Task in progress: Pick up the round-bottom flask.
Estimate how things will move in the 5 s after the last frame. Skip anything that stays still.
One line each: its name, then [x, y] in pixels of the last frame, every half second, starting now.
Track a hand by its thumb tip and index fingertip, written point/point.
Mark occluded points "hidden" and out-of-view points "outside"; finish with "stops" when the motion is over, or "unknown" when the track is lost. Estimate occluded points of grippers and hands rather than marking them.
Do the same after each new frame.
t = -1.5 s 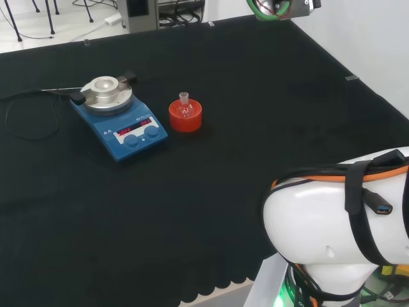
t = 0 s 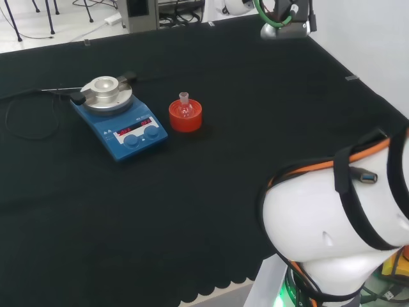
white robot hand: [225, 10]/[233, 0] [216, 37]/[225, 18] [210, 51]/[217, 32] [200, 63]/[206, 46] [196, 78]/[203, 57] [196, 91]/[202, 70] [192, 97]/[198, 76] [187, 101]/[193, 80] [183, 105]/[188, 84] [179, 104]/[183, 88] [177, 104]/[181, 87]

